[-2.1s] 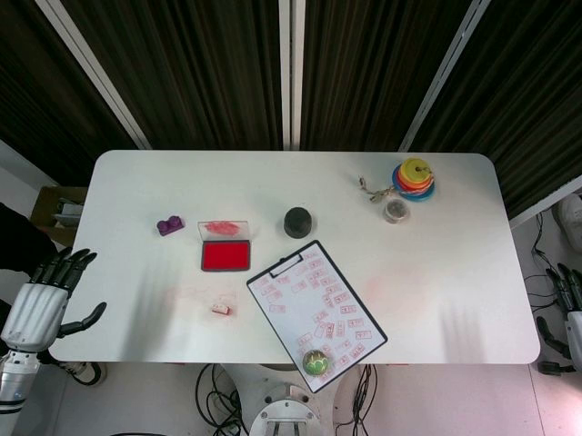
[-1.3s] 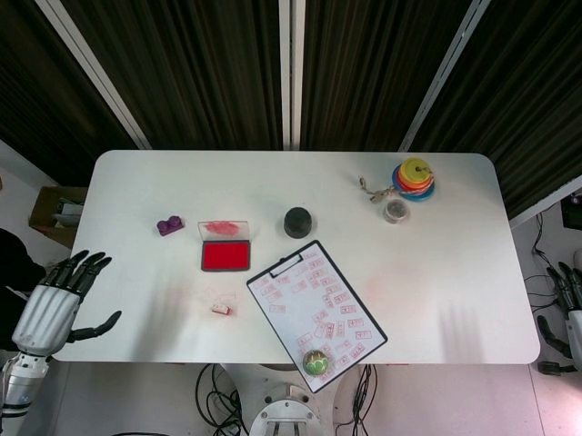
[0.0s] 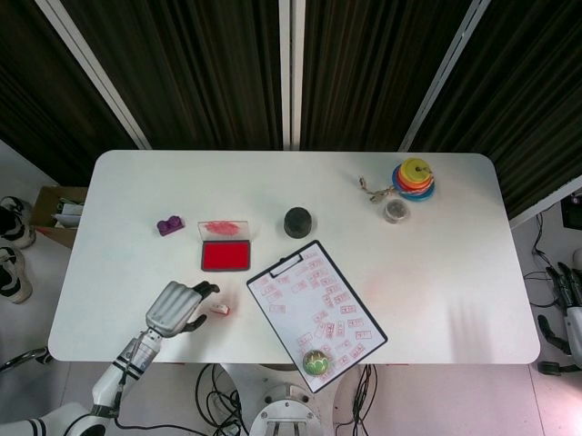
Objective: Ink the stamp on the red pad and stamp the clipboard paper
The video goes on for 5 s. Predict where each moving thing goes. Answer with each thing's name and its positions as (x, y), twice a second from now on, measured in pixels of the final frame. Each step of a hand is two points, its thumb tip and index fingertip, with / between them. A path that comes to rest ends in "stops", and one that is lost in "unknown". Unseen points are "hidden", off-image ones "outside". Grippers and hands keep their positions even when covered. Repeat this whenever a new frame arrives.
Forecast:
small wooden stamp: (220, 309) (220, 309) (220, 309) (220, 309) (222, 292) (225, 266) (226, 252) (226, 253) (227, 253) (237, 266) (269, 311)
left robot hand: (205, 316)/(218, 291) (216, 314)/(228, 293) (215, 314)/(224, 298) (216, 312)/(222, 302) (219, 297)/(224, 286) (222, 271)/(226, 259) (226, 256)/(228, 244) (226, 257)/(229, 245) (227, 258)/(230, 246) (237, 271)/(240, 259) (267, 316)/(274, 305)

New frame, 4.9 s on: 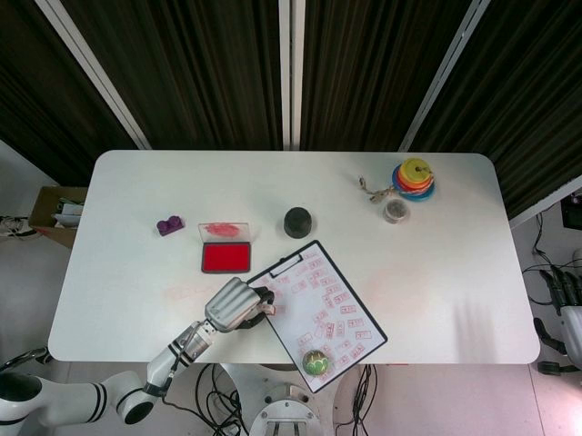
small wooden stamp: (266, 309) (281, 319) (281, 316) (281, 317) (280, 317) (279, 314) (253, 299) (220, 291) stops
left robot hand: (264, 314)/(270, 302) (279, 324)/(287, 313) (280, 321)/(287, 311) (280, 321)/(288, 311) (280, 322)/(287, 311) (278, 320)/(286, 309) (252, 304)/(257, 292) (220, 296)/(225, 283) (215, 295)/(219, 282) stops
right robot hand: (537, 319)/(540, 272) (539, 320)/(545, 272) (543, 319)/(548, 272) (542, 320)/(547, 272) (544, 320)/(550, 272) (549, 320)/(557, 272) (546, 319)/(551, 270) (541, 319)/(547, 271) stops

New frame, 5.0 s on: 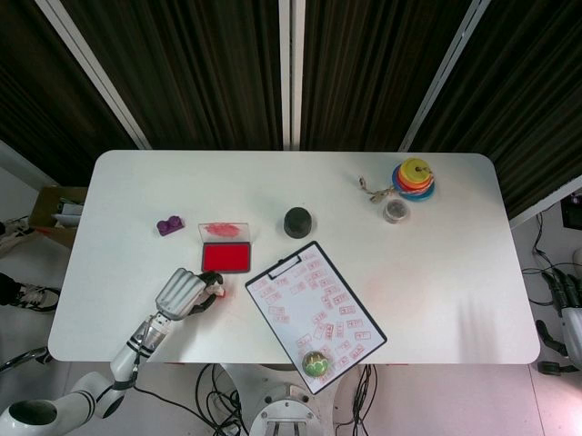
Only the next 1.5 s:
left robot hand: (214, 296)/(221, 282) (208, 295)/(217, 275) (164, 297)/(169, 265) (86, 309)/(79, 260)
right robot hand: (538, 322)/(543, 273) (541, 321)/(547, 273) (549, 320)/(555, 272) (551, 323)/(557, 273)

